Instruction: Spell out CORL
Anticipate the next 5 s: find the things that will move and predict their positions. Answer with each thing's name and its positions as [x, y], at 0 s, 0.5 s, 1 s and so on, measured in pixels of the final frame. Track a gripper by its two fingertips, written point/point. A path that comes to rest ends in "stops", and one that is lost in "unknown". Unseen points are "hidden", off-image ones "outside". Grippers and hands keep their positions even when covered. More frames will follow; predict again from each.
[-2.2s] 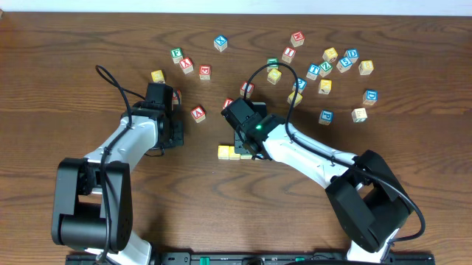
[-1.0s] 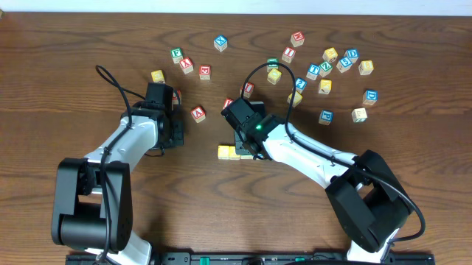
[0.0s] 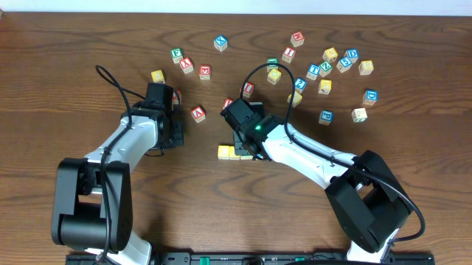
robot's right gripper: [247, 143]/[256, 142] [247, 143]/[256, 142] [245, 144]/[255, 143] [247, 141]/[258, 140] [283, 115]/[294, 115] [291, 121]/[291, 121] [299, 127]/[299, 127] [260, 164]/[260, 164] [251, 173]/[251, 173] [248, 170]/[248, 170] [248, 167]/[248, 167]

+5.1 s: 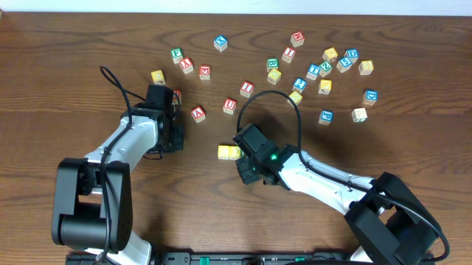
robot's right gripper: [248, 167]/[248, 167] [248, 164]/[248, 164] [249, 163]/[249, 163] [249, 164]/[249, 164] [250, 163]/[250, 163] [247, 166]/[247, 166] [255, 174]/[255, 174] [257, 165]/[257, 165] [258, 168]/[258, 168] [268, 159]/[268, 159] [274, 144]/[274, 144]

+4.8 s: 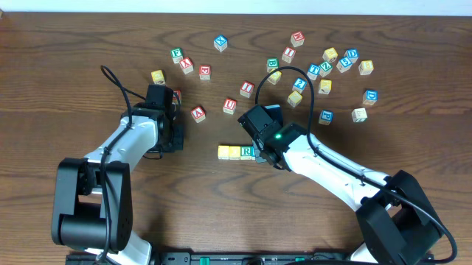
robot's left gripper: [168, 145]/[169, 145] [168, 145]/[169, 145] [168, 145]/[169, 145] [168, 145]/[169, 145] [168, 145]/[169, 145] [168, 145]/[169, 145] [168, 145]/[169, 145] [168, 145]/[169, 145] [168, 135]/[169, 135] [136, 116]/[173, 117] [136, 119]/[173, 120]
robot's right gripper: [273, 145]/[273, 145] [273, 145]/[273, 145] [271, 147]/[271, 147] [270, 147]/[270, 147] [270, 151]/[270, 151] [266, 150]/[266, 150] [264, 150]/[264, 150] [269, 148]/[269, 148] [299, 108]/[299, 108] [295, 96]/[337, 91] [295, 97]/[338, 91]

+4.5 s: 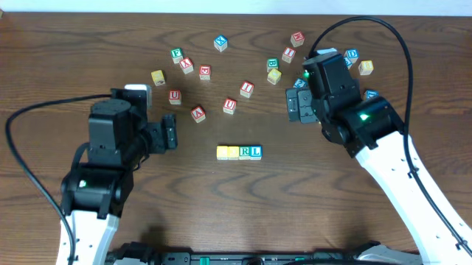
robot's left gripper: [136, 116]/[173, 117] [136, 119]/[173, 120] [136, 119]/[173, 120] [145, 137]/[183, 143] [129, 137]/[169, 144] [132, 148]/[169, 152] stops
robot's right gripper: [295, 96]/[337, 91] [295, 97]/[338, 91] [295, 97]/[338, 91] [295, 97]/[338, 91] [295, 97]/[338, 91] [295, 97]/[338, 91] [295, 97]/[338, 91] [295, 97]/[338, 91] [306, 70]/[354, 65] [315, 147]/[356, 135] [335, 152]/[374, 148]

